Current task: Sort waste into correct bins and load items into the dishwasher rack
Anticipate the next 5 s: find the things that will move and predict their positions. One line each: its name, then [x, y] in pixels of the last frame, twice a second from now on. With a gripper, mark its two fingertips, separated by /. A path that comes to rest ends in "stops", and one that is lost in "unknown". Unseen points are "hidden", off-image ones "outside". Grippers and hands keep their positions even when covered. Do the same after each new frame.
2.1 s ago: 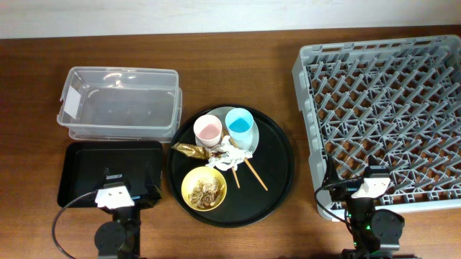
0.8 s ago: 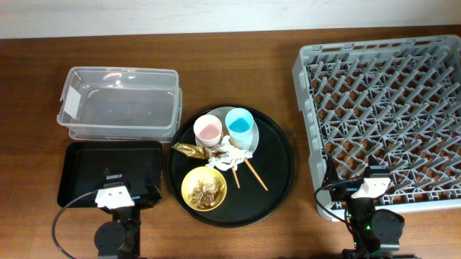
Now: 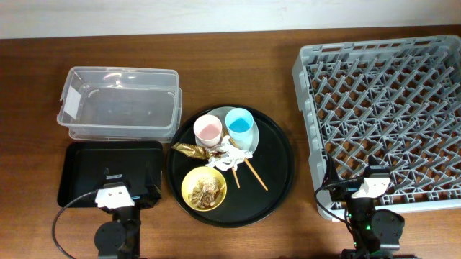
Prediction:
robot's left gripper: [107, 170]/[146, 163] [110, 165]/[150, 161] [104, 158]/[152, 163] [144, 143]/[160, 145] [150, 169]/[162, 162] [173, 155]/[186, 147] [173, 154]/[193, 142] [176, 148]/[193, 138] [175, 149]/[193, 138] [174, 151]/[193, 140] [182, 148]/[201, 137]

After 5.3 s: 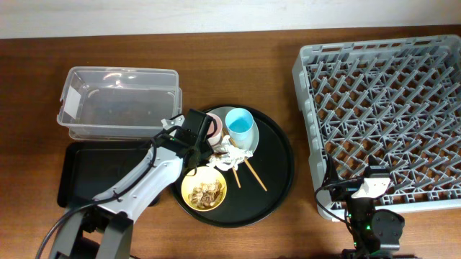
gold foil wrapper: [196, 152] [199, 152] [200, 156] [194, 153] [157, 123] [127, 101] [133, 109] stops
robot's left gripper: [182, 154]/[201, 143] [184, 155]/[201, 145] [190, 152]/[193, 150] [187, 140]/[187, 140] [134, 100]/[134, 100] [115, 95]/[121, 89] [120, 103]/[137, 93] [193, 157]/[215, 156] [208, 161]/[231, 162] stops

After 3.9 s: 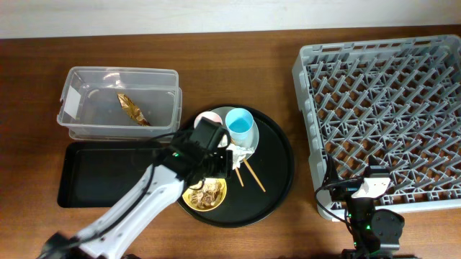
small crumpled white napkin: [224, 161] [224, 161] [224, 161] [224, 161] [224, 161] [224, 161] [224, 161] hidden hidden [153, 116] [153, 116]
robot's left gripper: [207, 160]/[230, 160] [210, 161]/[228, 161] [208, 161]/[230, 161] [206, 159]/[228, 160] [210, 158]/[225, 158] [212, 159]/[229, 160] [218, 160]/[218, 160] [214, 138]/[214, 138] [151, 94]/[151, 94] [122, 98]/[149, 87] [194, 133]/[202, 132]

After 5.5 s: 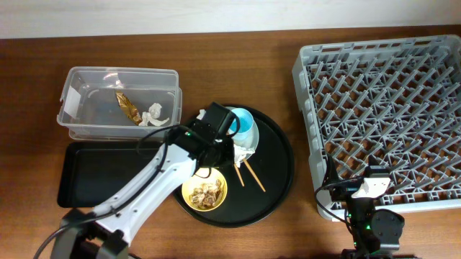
large crumpled white napkin: [230, 150] [230, 150] [230, 150] [230, 150] [230, 150] [229, 150] [217, 144] [171, 115] [146, 104] [148, 113] [148, 113]
robot's left gripper: [216, 153]/[227, 152] [218, 151]/[236, 149] [216, 148]/[235, 146] [220, 150]/[239, 148] [219, 149]/[238, 147] [223, 153]/[233, 151] [228, 147]/[228, 147] [190, 111]/[190, 111] [135, 102]/[144, 96] [136, 113]/[147, 107] [204, 177]/[204, 177]

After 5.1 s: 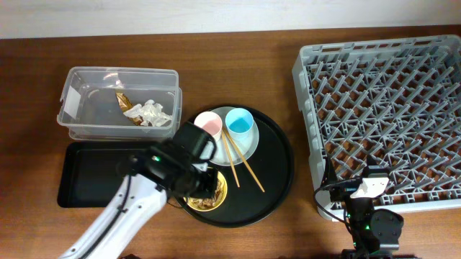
yellow bowl: [204, 189] [204, 189] [204, 189] [204, 189] [204, 189] [204, 189] [204, 189] [204, 189] [201, 185] [195, 175] [188, 165]
robot's left gripper: [211, 186]/[212, 186] [221, 196]/[230, 199] [223, 193]/[232, 196] [223, 192]/[232, 196] [225, 192]/[235, 196] [220, 190]/[229, 193] [222, 189]/[231, 193] [222, 186]/[231, 190] [223, 187]/[232, 191] [229, 190]/[229, 190] [209, 167]/[209, 167]

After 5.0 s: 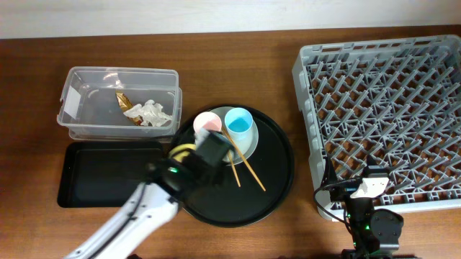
yellow bowl: [188, 165] [130, 164] [114, 154] [113, 145] [106, 146] [110, 149] [128, 149] [166, 160] [210, 178] [215, 184] [215, 184]
food scraps: hidden [106, 170] [112, 161] [112, 166] [109, 173] stops
robot's left gripper: [209, 167]/[209, 167] [134, 150]/[134, 150] [111, 141]/[111, 141] [102, 137]/[102, 137] [93, 143]/[93, 143] [93, 143]/[93, 143] [121, 138]/[121, 138] [187, 156]/[187, 156] [228, 175]/[228, 175] [222, 181]/[230, 183] [197, 147]/[209, 147]

